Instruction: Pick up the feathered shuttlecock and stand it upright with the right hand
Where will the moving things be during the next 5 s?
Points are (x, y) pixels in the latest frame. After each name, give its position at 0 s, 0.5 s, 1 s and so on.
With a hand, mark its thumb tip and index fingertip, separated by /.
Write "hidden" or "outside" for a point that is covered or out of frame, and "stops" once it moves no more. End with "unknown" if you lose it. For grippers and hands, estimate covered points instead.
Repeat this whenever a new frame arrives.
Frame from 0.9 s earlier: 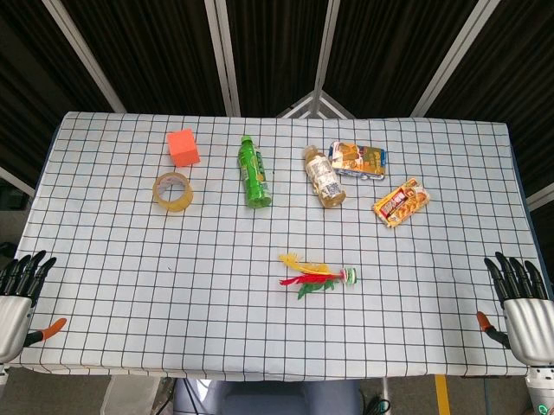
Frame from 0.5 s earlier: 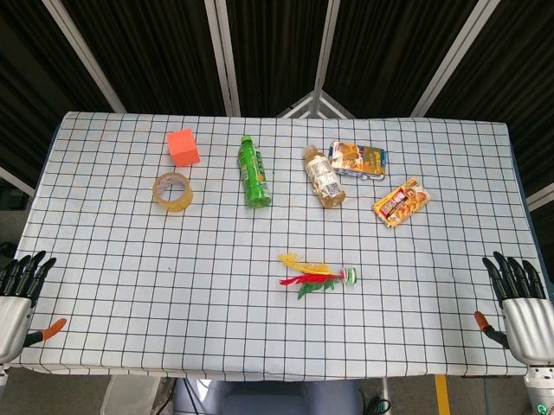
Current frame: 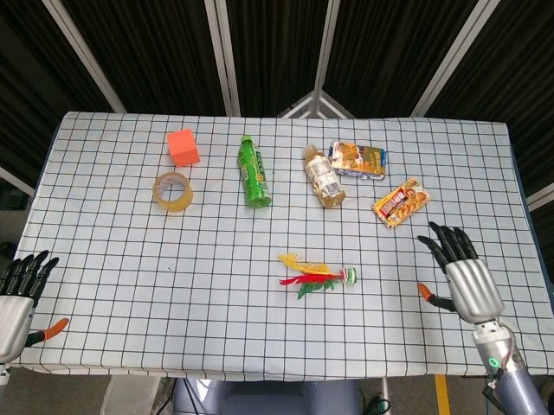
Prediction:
feathered shuttlecock: (319, 276) (319, 276) (319, 276) (319, 276) (318, 277) (313, 274) (319, 261) (325, 247) (331, 246) (341, 237) (360, 243)
right robot hand: (419, 284)/(418, 238) (342, 297)/(342, 275) (309, 295)/(306, 278) (298, 291)/(296, 280) (293, 286)/(292, 280) (296, 274)/(294, 270) (313, 257)/(313, 253) (331, 242)/(332, 238) (338, 239)/(339, 234) (356, 232)/(357, 227) (378, 236)/(385, 207)

